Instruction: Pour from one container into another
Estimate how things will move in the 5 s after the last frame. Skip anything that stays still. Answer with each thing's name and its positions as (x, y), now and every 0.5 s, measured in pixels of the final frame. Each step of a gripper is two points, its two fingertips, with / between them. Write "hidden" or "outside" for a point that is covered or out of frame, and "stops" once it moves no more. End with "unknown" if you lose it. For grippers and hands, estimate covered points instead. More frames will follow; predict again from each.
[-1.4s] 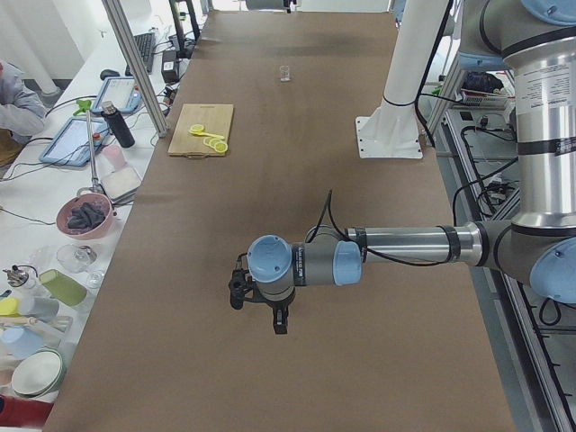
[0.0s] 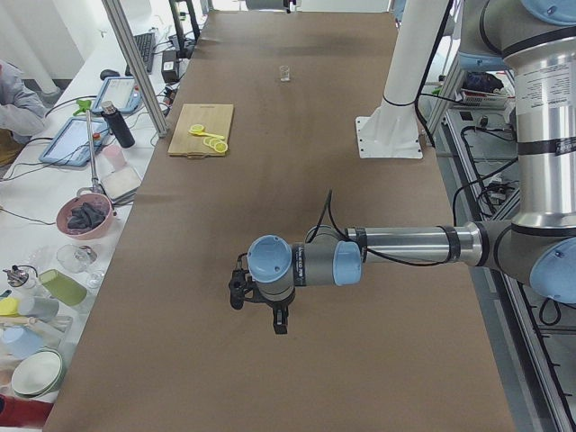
robot's left gripper: (284, 325)/(284, 291) (284, 324)/(284, 291) (290, 321)/(291, 288) (322, 314)/(320, 281) (345, 313)/(341, 279) (346, 315)/(344, 281) (344, 315)/(344, 281) (344, 318)/(343, 284) (341, 316)/(340, 282) (330, 292)/(331, 261) (335, 277)/(336, 249)
robot's right gripper: (289, 16)/(295, 8) (289, 16)/(295, 8) (289, 16)/(295, 8) (289, 16)/(295, 8) (289, 16)/(295, 8) (288, 15)/(293, 8) (288, 15)/(293, 8) (287, 19)/(291, 12) (279, 20)/(282, 14) (275, 20)/(272, 15) (281, 30)/(274, 28)

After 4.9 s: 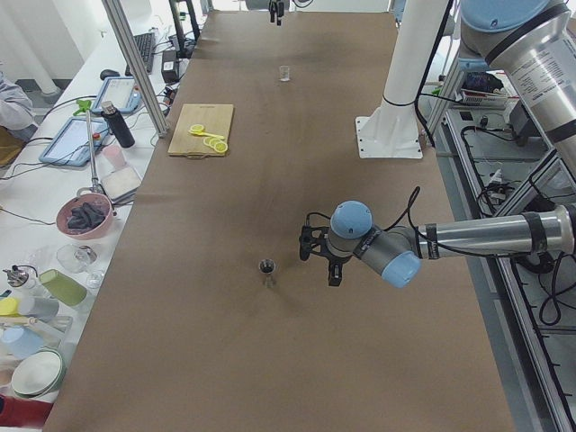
robot's left gripper: (332, 279)/(334, 250) (333, 271)/(335, 244) (327, 273)/(331, 247) (314, 276)/(320, 252) (310, 287)/(316, 262) (297, 281)/(303, 259) (290, 270)/(297, 248) (293, 274)/(298, 250) (299, 275)/(303, 250) (299, 279)/(303, 256) (292, 281)/(294, 257)
robot's right gripper: (279, 28)/(273, 26) (283, 35)/(273, 34) (285, 39)/(272, 37) (287, 42)/(271, 40) (285, 50)/(268, 48) (289, 57)/(272, 57) (292, 60)/(276, 60) (294, 65)/(278, 65) (294, 69)/(277, 69) (292, 72)/(275, 72) (291, 73)/(274, 73)

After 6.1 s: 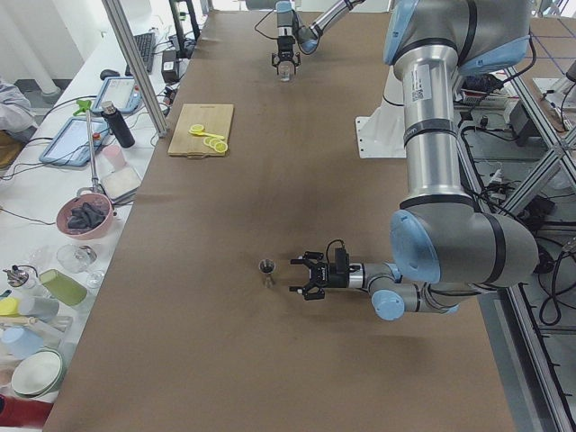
small clear glass cup: (284, 74) (286, 73) (283, 69) (272, 58) (262, 48) (255, 39) (254, 37) (253, 36) (253, 33) (254, 30) (255, 27)
steel jigger: (267, 273) (267, 273) (267, 273) (267, 273) (267, 273) (267, 270) (266, 262) (266, 253) (263, 218) (260, 175) (257, 131)
robot's left gripper: (287, 285)/(288, 260) (283, 285)/(282, 260) (277, 292)/(275, 266) (277, 296)/(273, 271) (271, 292)/(266, 267) (267, 287)/(263, 267) (263, 281)/(262, 274) (261, 265)/(260, 259) (257, 217)/(256, 213) (254, 173)/(254, 169) (251, 133)/(251, 130)
robot's right gripper: (296, 77)/(280, 78) (295, 78)/(282, 79) (289, 76)/(280, 76) (278, 65)/(269, 64) (268, 54)/(258, 52) (259, 46)/(250, 45) (258, 45)/(249, 44) (258, 44)/(248, 42) (257, 38)/(248, 36) stops

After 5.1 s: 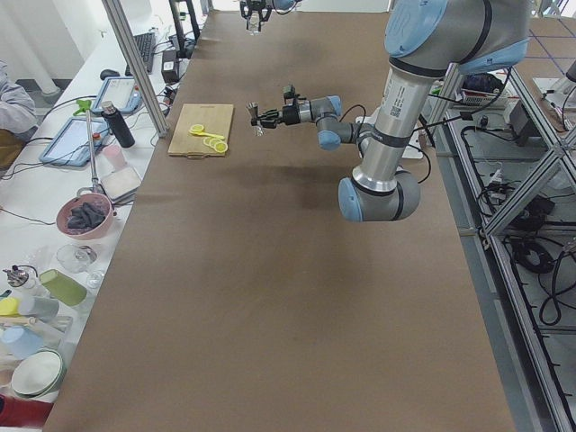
small clear glass cup: (255, 26) (257, 28) (259, 29) (261, 30) (257, 35) (252, 39) (254, 44) (257, 49) (258, 52) stops
steel jigger: (256, 119) (254, 109) (252, 98) (250, 88) (255, 86) (261, 85) stops
robot's left gripper: (251, 125)/(252, 122) (249, 103)/(250, 102) (246, 93)/(248, 91) (245, 92)/(247, 89) (248, 94)/(250, 91) (256, 90)/(258, 88) stops
robot's right gripper: (259, 34)/(249, 33) (265, 37)/(254, 36) (268, 38)/(257, 36) (266, 38)/(255, 37) (265, 42)/(254, 40) (259, 46)/(248, 45) (259, 51)/(248, 51) (264, 55)/(252, 55) (267, 58)/(256, 58) (267, 59)/(256, 60) (264, 62)/(253, 63)

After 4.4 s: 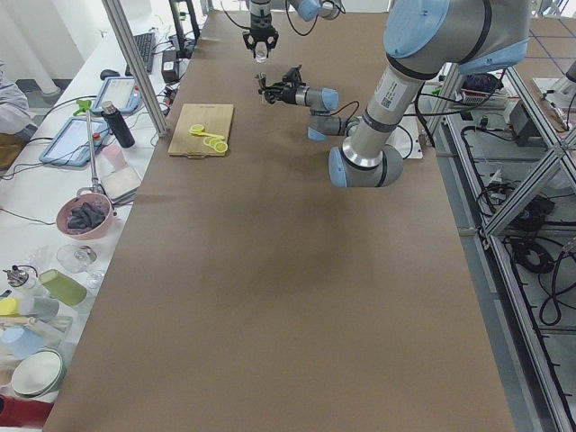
small clear glass cup: (260, 54) (260, 55) (260, 56) (259, 57) (258, 59) (256, 62) (258, 64) (261, 66) (260, 64) (259, 62) (256, 57)

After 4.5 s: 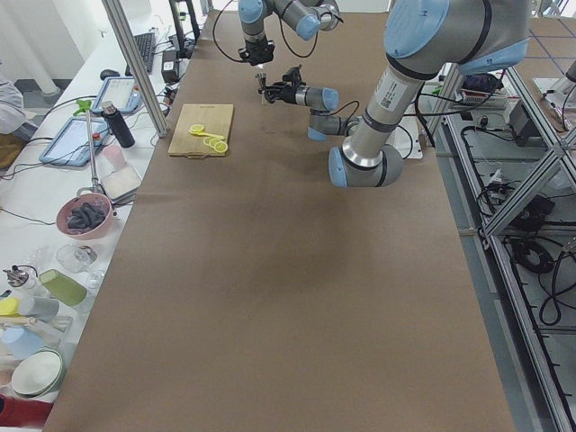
small clear glass cup: (259, 62) (256, 58) (253, 53) (253, 48) (255, 42) (257, 36) (261, 43) (265, 50) (270, 57) (276, 64) (281, 71)
steel jigger: (263, 89) (263, 89) (263, 89) (263, 89) (263, 89) (263, 88) (261, 95) (260, 101) (259, 115) (259, 137) (258, 152)
robot's left gripper: (259, 91)/(262, 89) (259, 91)/(261, 89) (259, 91)/(261, 89) (259, 92)/(261, 89) (259, 91)/(261, 89) (259, 91)/(261, 89) (259, 96)/(261, 94) (254, 102)/(257, 100) (254, 110)/(257, 108) (255, 136)/(258, 133) (253, 161)/(256, 158)
robot's right gripper: (265, 63)/(255, 66) (264, 64)/(253, 67) (260, 62)/(249, 65) (259, 48)/(248, 49) (260, 41)/(249, 42) (263, 44)/(252, 43) (268, 50)/(258, 49) (271, 58)/(261, 57) (272, 64)/(263, 62) (279, 71)/(270, 69) (286, 81)/(277, 80)

